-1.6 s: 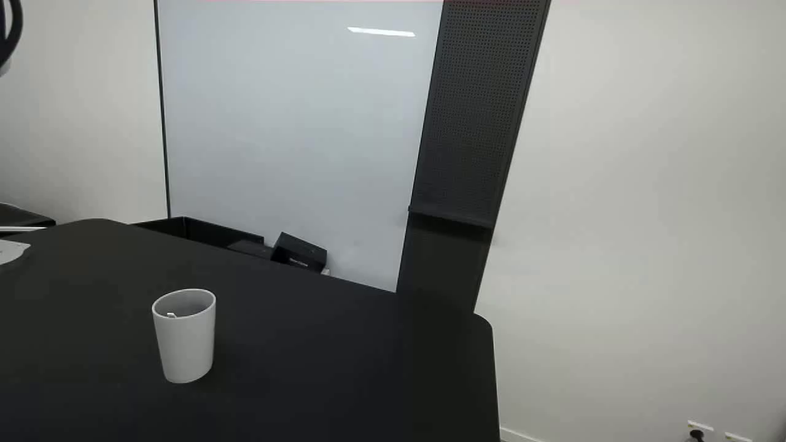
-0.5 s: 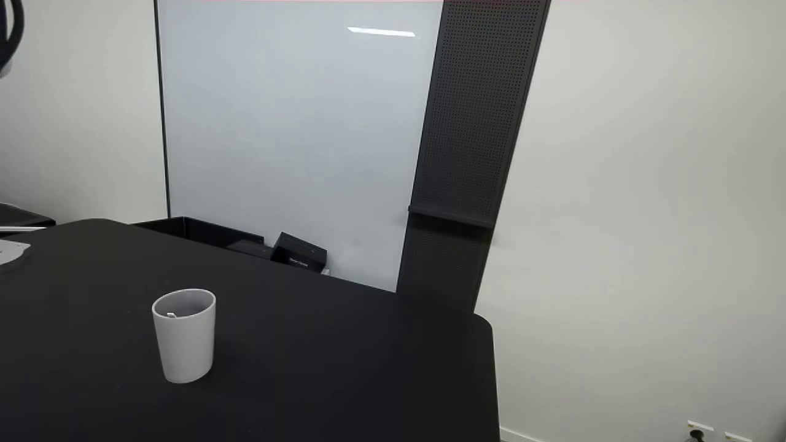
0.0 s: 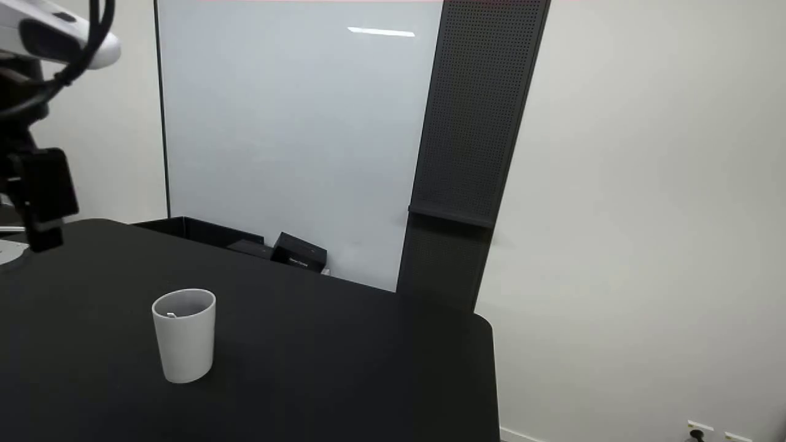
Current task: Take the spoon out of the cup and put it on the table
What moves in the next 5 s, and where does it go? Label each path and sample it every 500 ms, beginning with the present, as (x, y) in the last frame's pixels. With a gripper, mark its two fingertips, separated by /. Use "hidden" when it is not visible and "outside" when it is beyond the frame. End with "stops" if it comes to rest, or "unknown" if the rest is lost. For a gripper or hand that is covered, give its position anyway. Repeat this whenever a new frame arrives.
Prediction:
gripper: (47, 243)/outside (174, 203)/(145, 171) (246, 191)/(230, 162) (252, 218)/(244, 189) (218, 240)/(218, 209) (203, 255)/(215, 220) (176, 280)/(195, 242) (157, 298)/(181, 257) (147, 307)/(176, 264) (143, 313)/(172, 269) (136, 310)/(163, 264)

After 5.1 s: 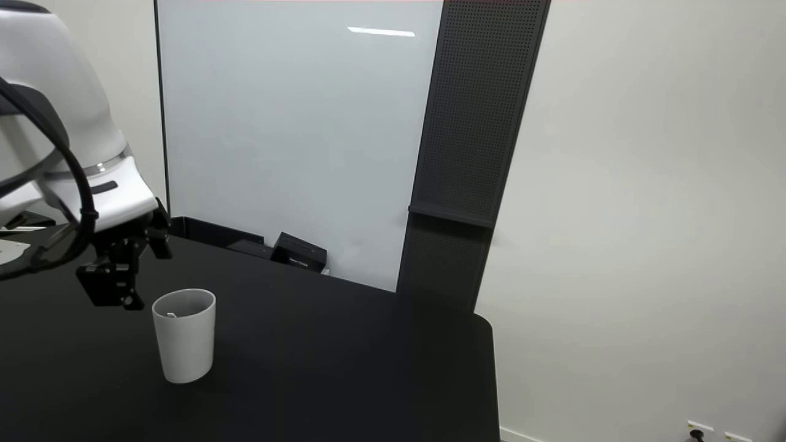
gripper: (136, 306)/(164, 260) (136, 300)/(163, 253) (135, 303)/(162, 255) (134, 307)/(161, 259) (144, 311)/(171, 263) (154, 315)/(182, 267) (162, 315)/(187, 267) (162, 316)/(187, 269) (160, 312)/(185, 265) (159, 309)/(185, 262) (166, 313)/(193, 266)

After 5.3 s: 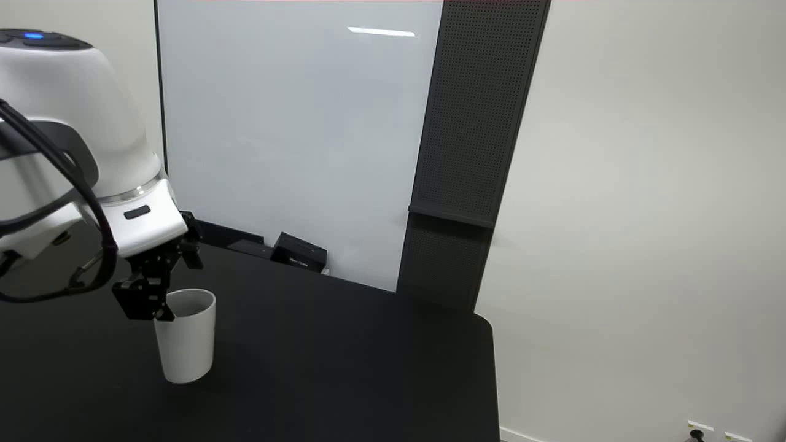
white plastic spoon: hidden hidden hidden hidden (217, 309) (221, 289) (212, 247) (176, 227) (160, 254) (156, 264) (144, 304)
light grey cup: (185, 335) (188, 333) (192, 328) (198, 325) (205, 324) (211, 323) stops
gripper: (167, 318)/(195, 271) (175, 317)/(194, 284) (185, 310)/(190, 301) (192, 307)/(192, 305) (212, 293)/(212, 291) (220, 269)/(221, 268) (209, 219)/(210, 218) (173, 198)/(174, 197) (149, 235)/(149, 234) (143, 250)/(143, 249) (142, 255)/(144, 242)

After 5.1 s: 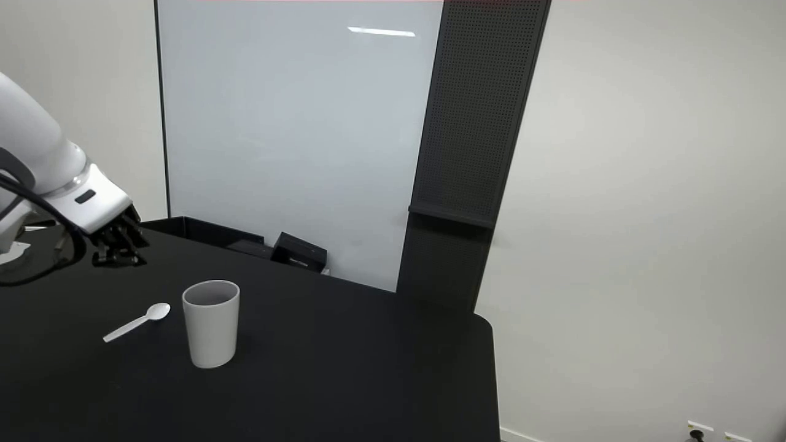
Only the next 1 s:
white plastic spoon: (139, 322) (142, 341) (142, 341)
gripper: (140, 262)/(142, 246) (117, 327)/(131, 290) (124, 325)/(140, 289)

